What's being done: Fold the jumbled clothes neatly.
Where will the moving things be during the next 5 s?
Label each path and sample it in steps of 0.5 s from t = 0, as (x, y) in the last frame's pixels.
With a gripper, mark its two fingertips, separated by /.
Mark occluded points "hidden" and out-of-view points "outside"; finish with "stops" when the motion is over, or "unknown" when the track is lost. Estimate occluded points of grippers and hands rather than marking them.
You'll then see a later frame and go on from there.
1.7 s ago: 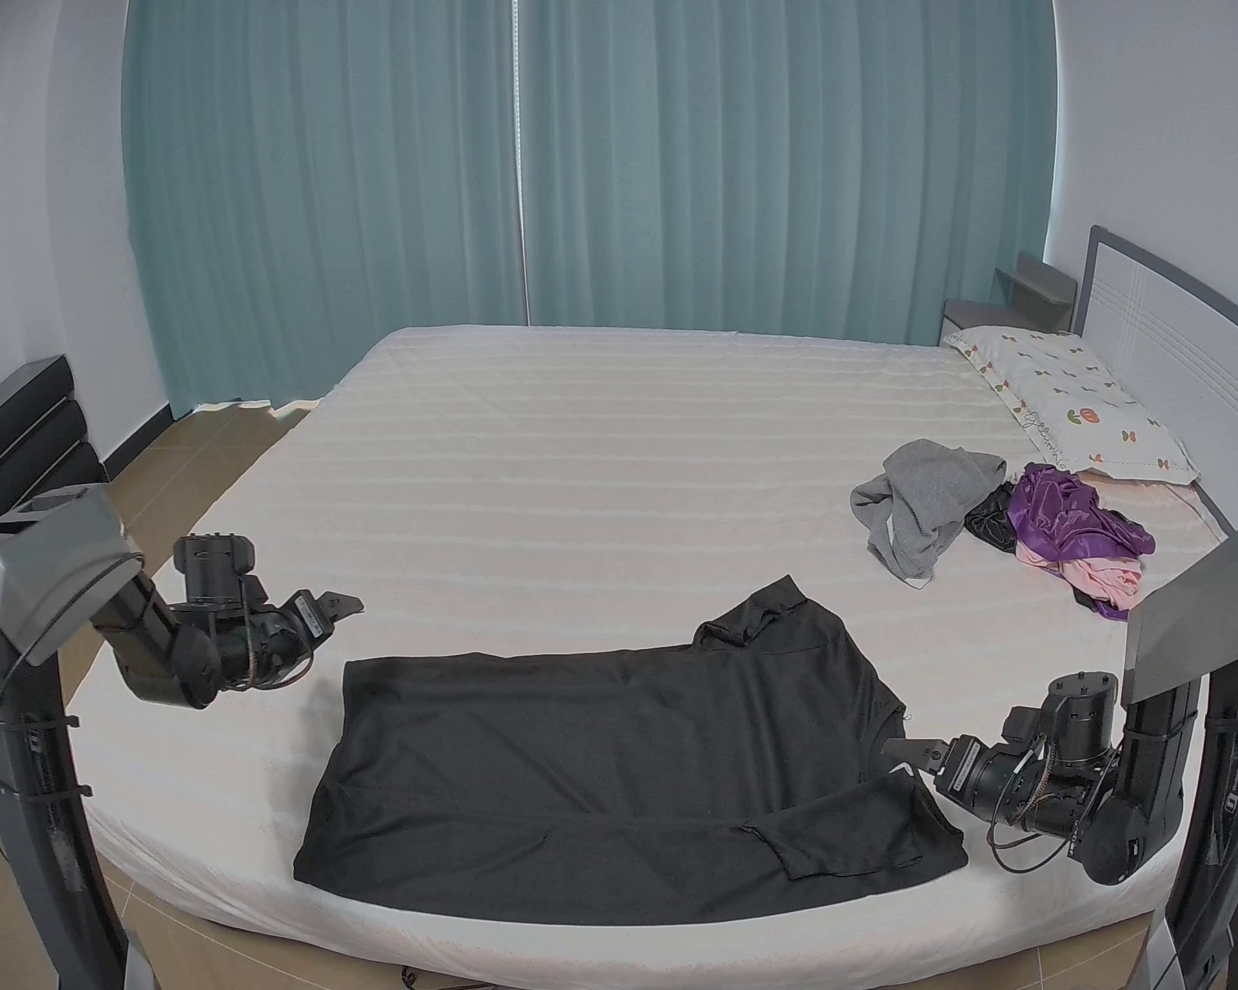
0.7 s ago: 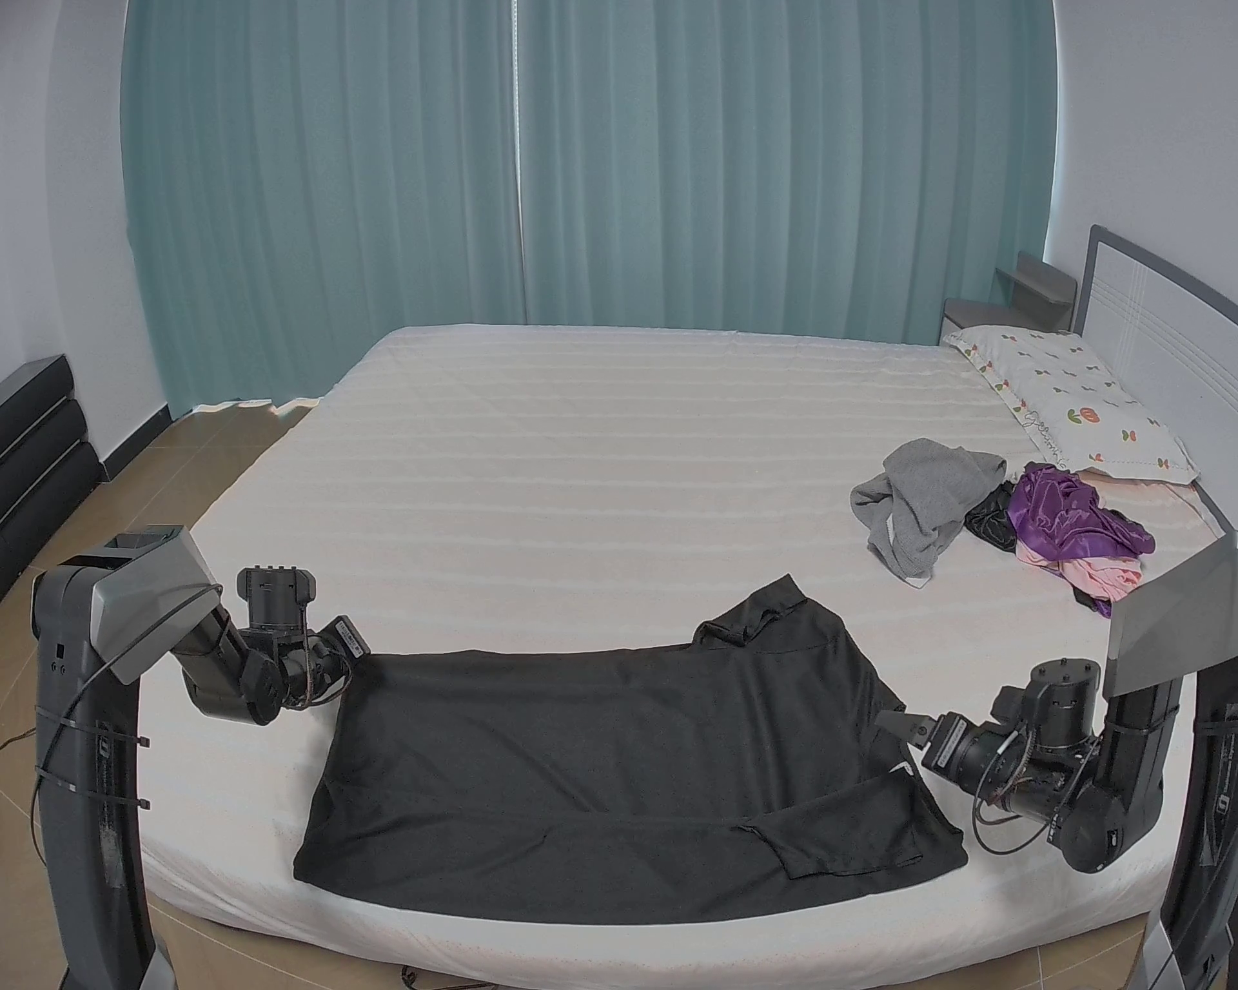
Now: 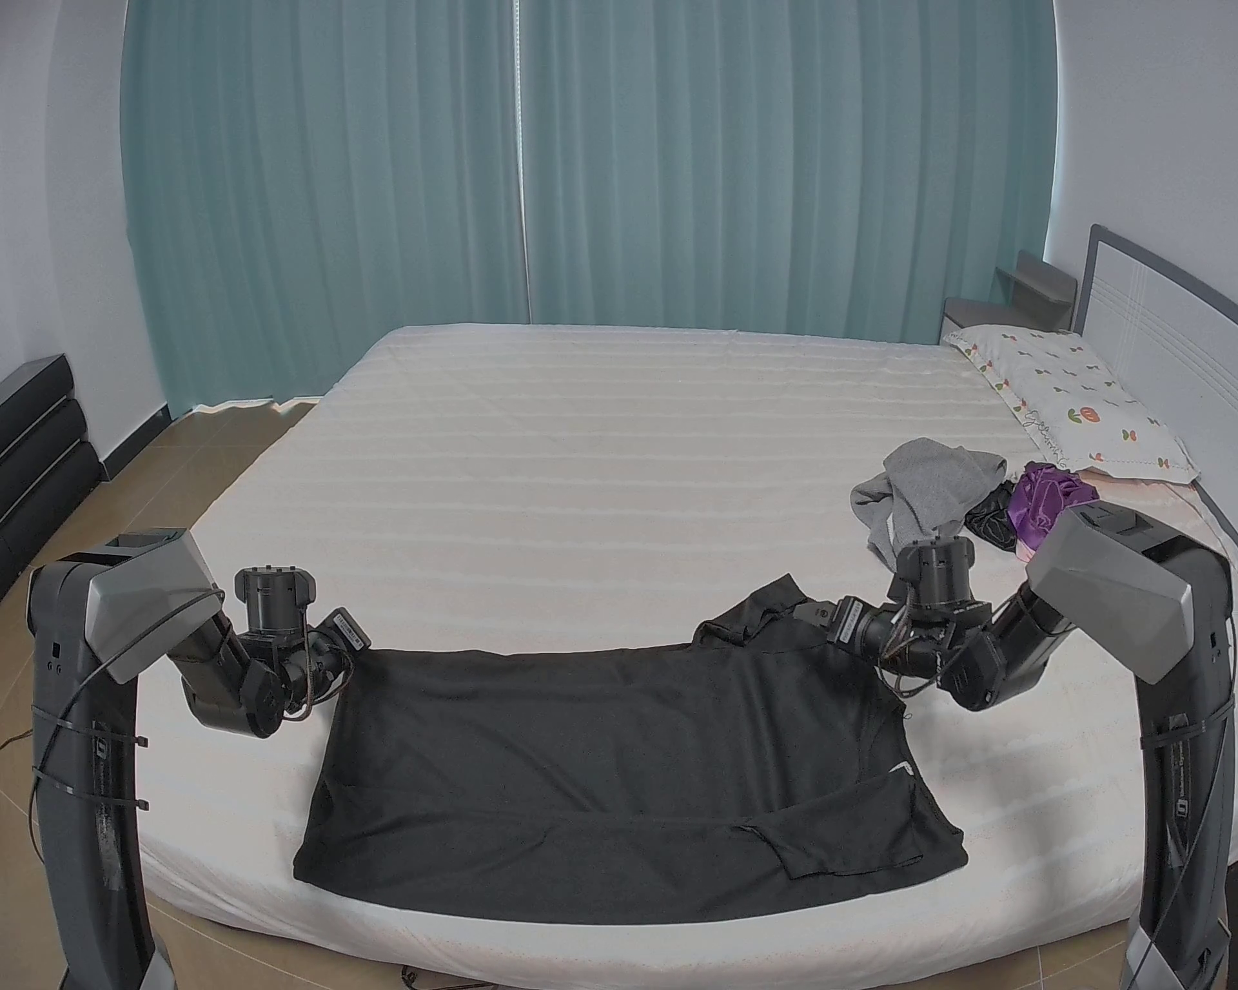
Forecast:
black T-shirt: (634, 766) (634, 766) (634, 766) (631, 762) (627, 758) (629, 762) (629, 772) (629, 773) (629, 791) (631, 809) (631, 812)
robot's left gripper: (351, 644)/(354, 641) (343, 645)/(345, 642) (341, 645)/(344, 642) (331, 634)/(334, 631) (321, 626)/(324, 623) (322, 630)/(325, 628) (333, 623)/(337, 621) (323, 623)/(326, 621) (322, 681)/(326, 679) (317, 741)/(321, 739) (314, 776)/(354, 764)
robot's right gripper: (800, 613)/(859, 643) (791, 588)/(849, 616) (823, 613)/(828, 616) (849, 593)/(852, 596) (874, 569)/(877, 571) (879, 593)/(882, 596) (896, 601)/(899, 603) (892, 594)/(895, 596) (904, 655)/(907, 657) (919, 727)/(922, 729) (884, 740)/(927, 764)

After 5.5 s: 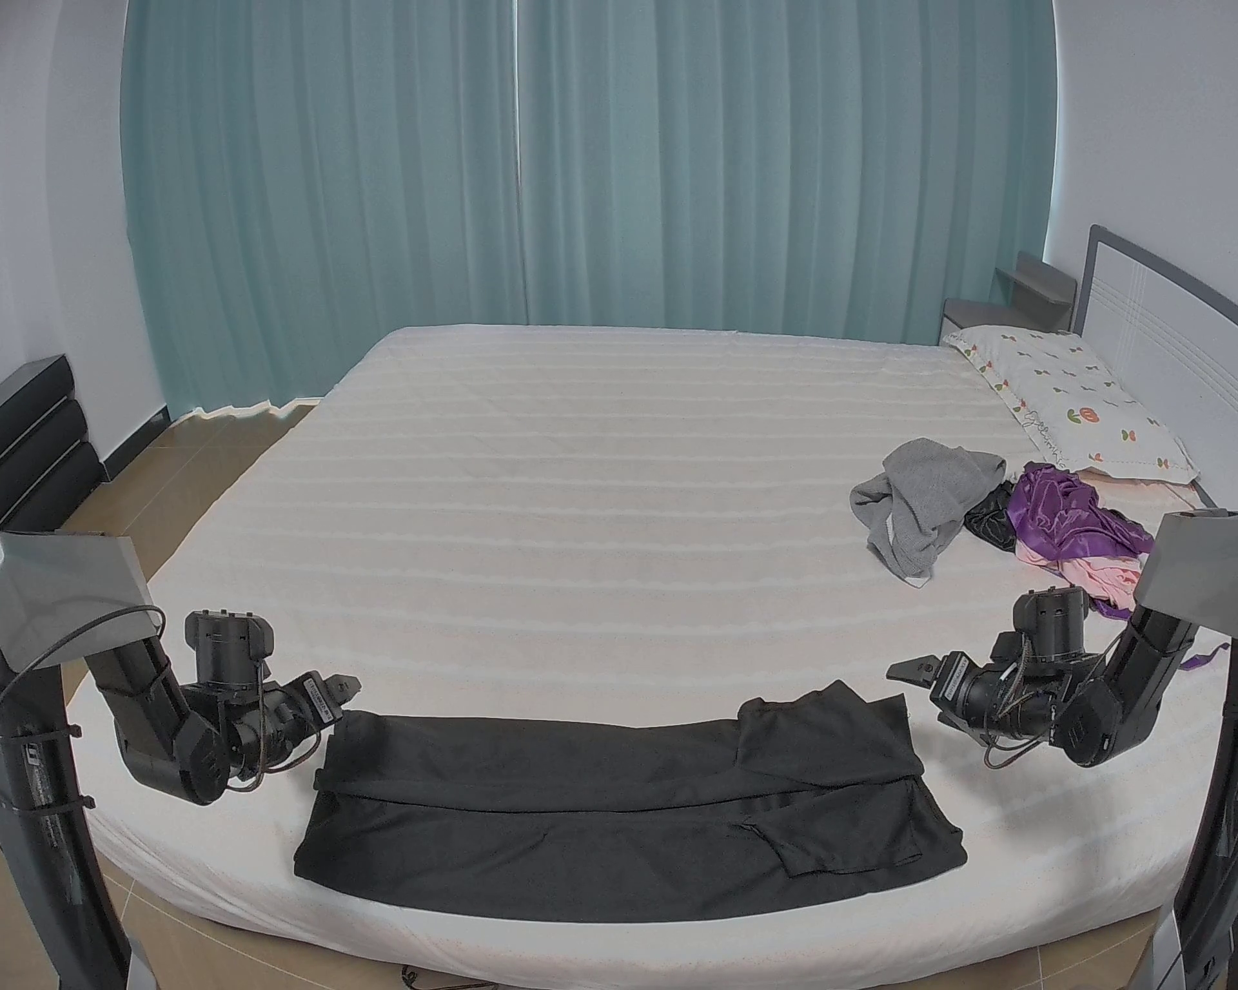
black T-shirt: (631, 812) (631, 812) (631, 810) (631, 810) (631, 810) (631, 810) (631, 795) (631, 767) (631, 756) stops
robot's left gripper: (291, 723)/(356, 688) (333, 720)/(371, 698) (335, 700)/(339, 698) (336, 704)/(340, 702) (337, 706)/(340, 704) (316, 726)/(361, 694) (303, 720)/(359, 674) (301, 727)/(360, 681) (300, 789)/(360, 744) (313, 782)/(317, 779) (308, 796)/(312, 794)
robot's right gripper: (891, 674)/(941, 717) (870, 659)/(918, 705) (870, 674)/(920, 719) (880, 686)/(904, 705) (905, 689)/(908, 692) (886, 673)/(932, 714) stops

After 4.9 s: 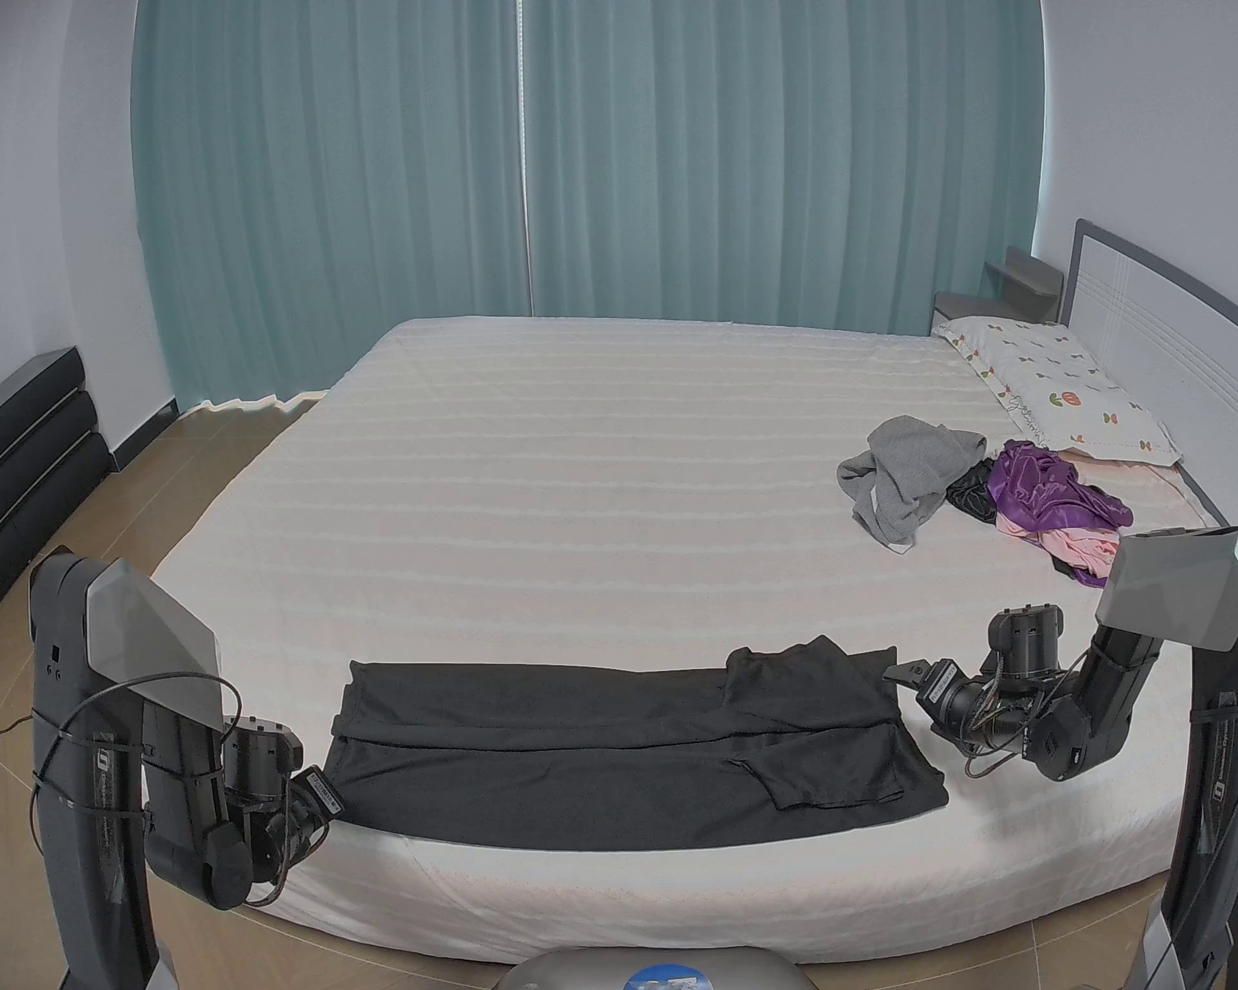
robot's left gripper: (309, 794)/(312, 792) (288, 806)/(345, 762) (287, 785)/(334, 731) (288, 780)/(336, 728) (290, 788)/(339, 736) stops
robot's right gripper: (889, 676)/(934, 727) (866, 646)/(915, 697) (818, 669)/(882, 692) (853, 697)/(862, 699) (851, 699)/(891, 707) (824, 654)/(889, 696) (788, 681)/(854, 737) (784, 685)/(851, 736) (813, 711)/(822, 718) (820, 732)/(824, 734) (795, 711)/(838, 736)

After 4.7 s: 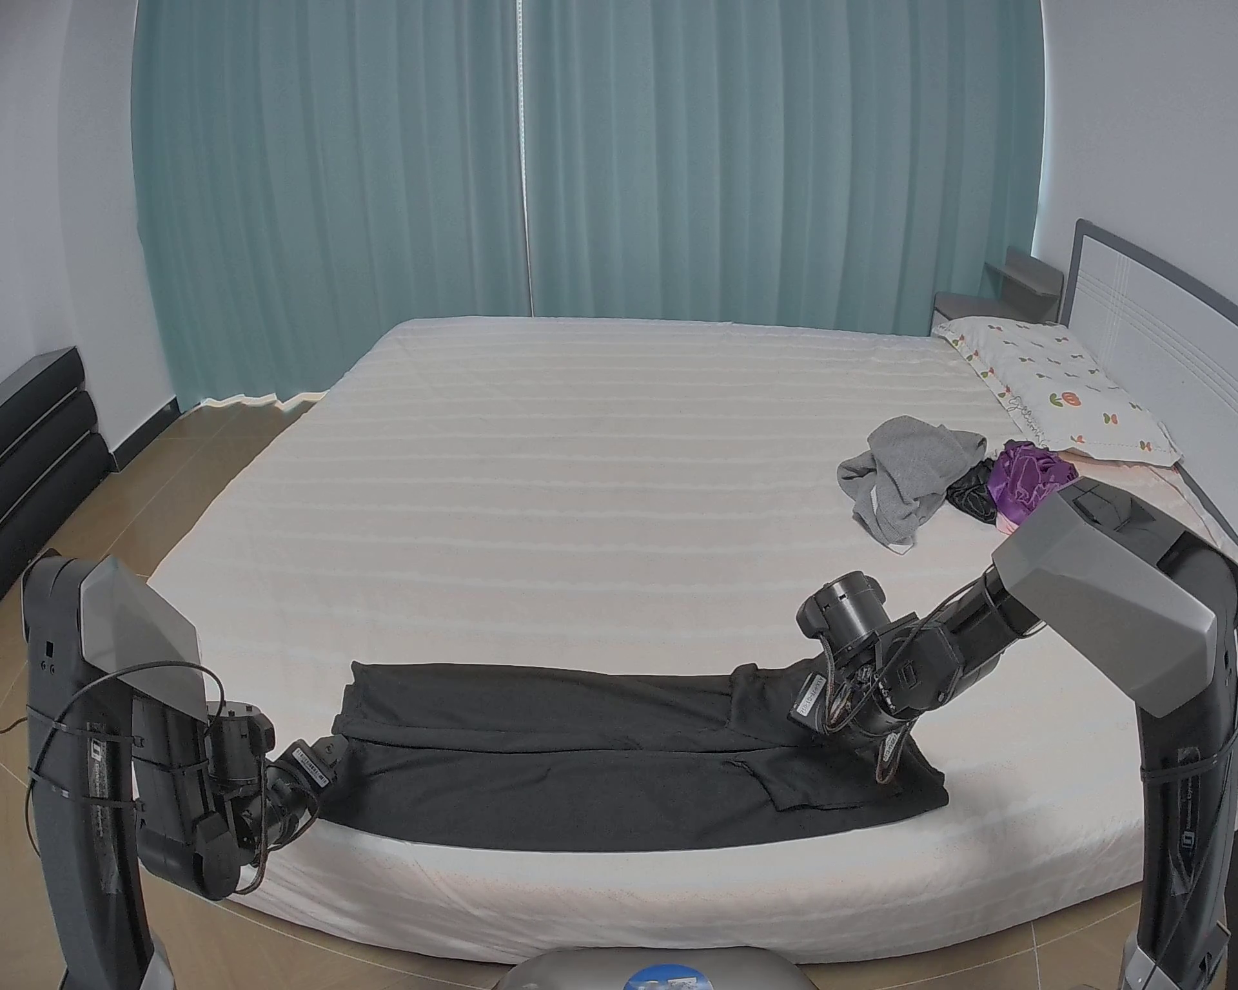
robot's left gripper: (290, 792)/(341, 743) (289, 791)/(340, 742) (297, 720)/(350, 669) (340, 664)/(392, 619) (359, 660)/(367, 654) (341, 653)/(344, 650) (342, 658)/(345, 656) (342, 658)/(345, 656) (330, 671)/(362, 646) (318, 664)/(369, 616) (321, 683)/(379, 642)
robot's right gripper: (821, 737)/(825, 740) (783, 679)/(853, 727) (838, 626)/(898, 676) (859, 613)/(910, 663) (862, 627)/(911, 675) (859, 626)/(906, 672) (889, 641)/(892, 645) (897, 637)/(900, 640) (891, 636)/(901, 647) (885, 608)/(922, 665) (887, 616)/(924, 674)

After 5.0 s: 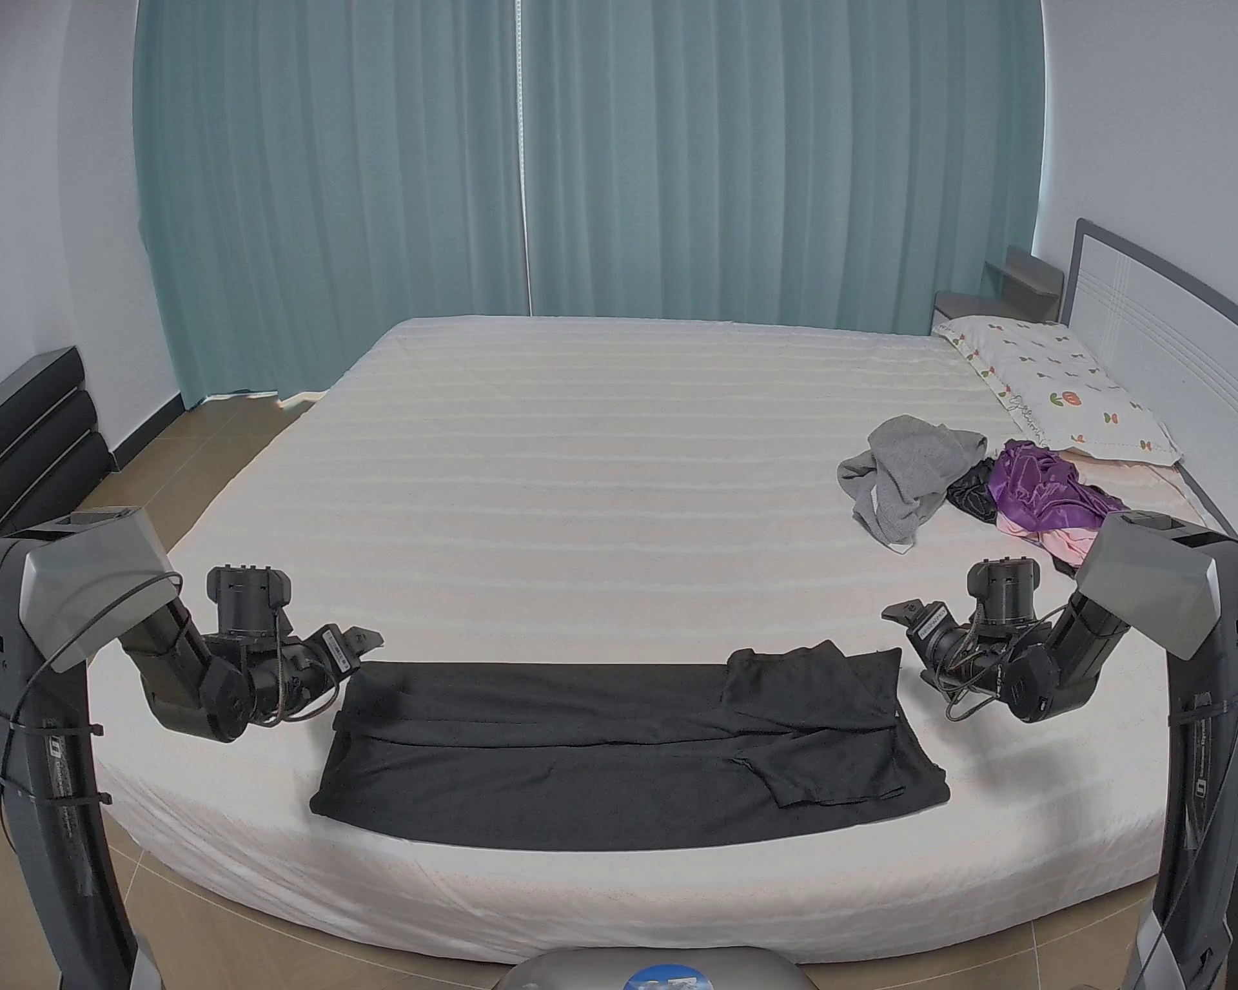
black T-shirt: (631, 748) (631, 748) (631, 748) (631, 748) (631, 748) (628, 747) (619, 746) (578, 746) (538, 748) (515, 751) (493, 753)
robot's left gripper: (321, 683)/(379, 642) (323, 719)/(389, 696) (336, 731)/(402, 712) (365, 729)/(370, 728) (362, 717)/(368, 715) (363, 709)/(369, 707) (364, 697)/(370, 694) (374, 684)/(381, 681) (435, 679)/(442, 677) (516, 662)/(524, 661) (517, 683)/(596, 662)

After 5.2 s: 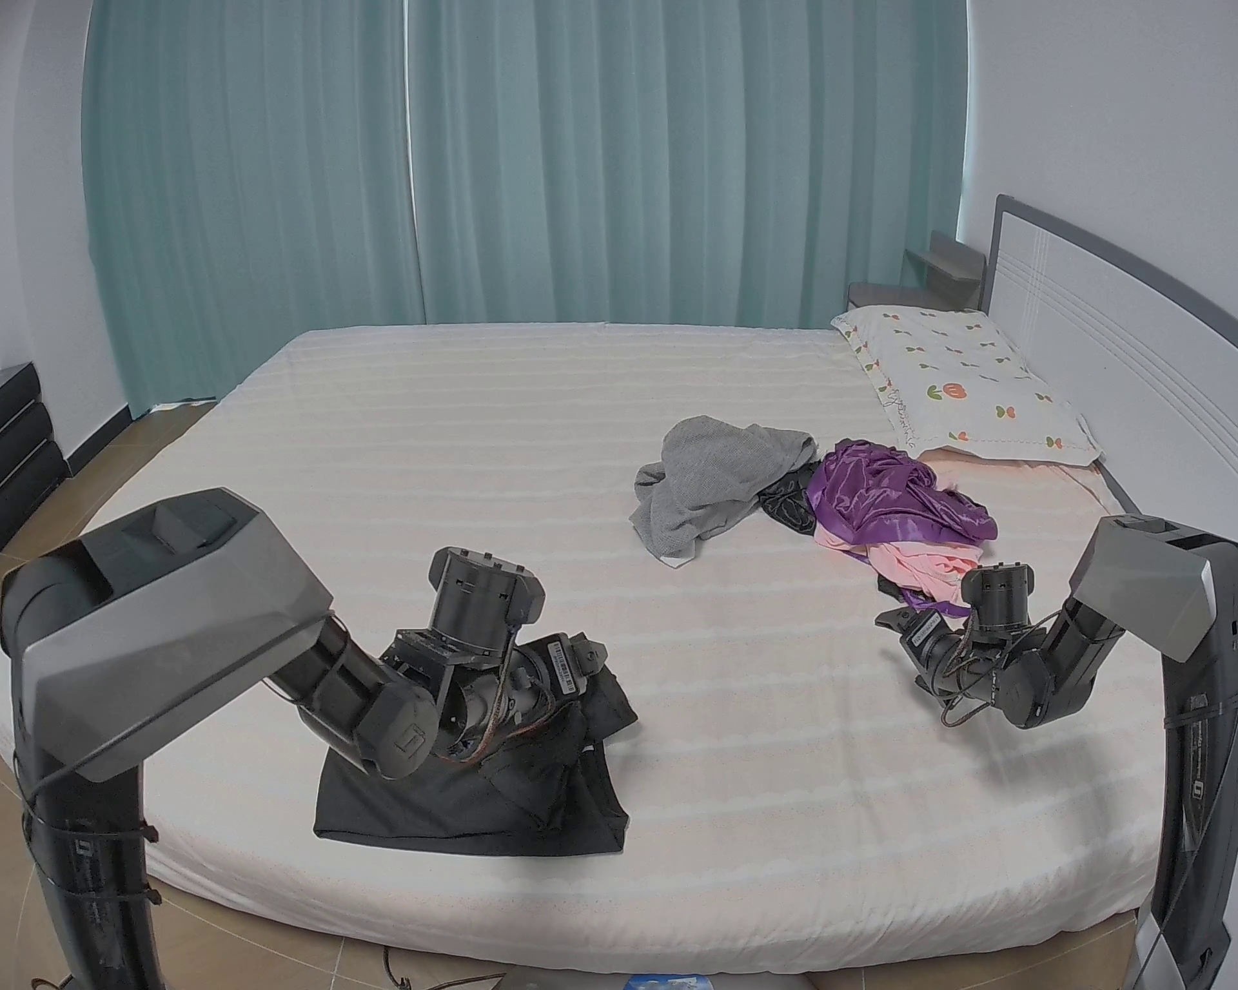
black T-shirt: (484, 754) (484, 754) (513, 756) (594, 758) (689, 758) (725, 768) (745, 770) stops
robot's left gripper: (509, 682)/(598, 654) (426, 717)/(498, 663) (407, 750)/(461, 688) (405, 758)/(458, 697) (405, 759)/(459, 699) (407, 763)/(462, 704) stops
robot's right gripper: (880, 623)/(918, 679) (848, 636)/(891, 692) (837, 650)/(883, 704) (765, 692)/(829, 736) (719, 751)/(806, 757) (762, 751)/(850, 741) (835, 776)/(923, 763) (883, 786)/(967, 779) (824, 766)/(909, 758) (857, 800)/(941, 787) (905, 797)/(980, 793)

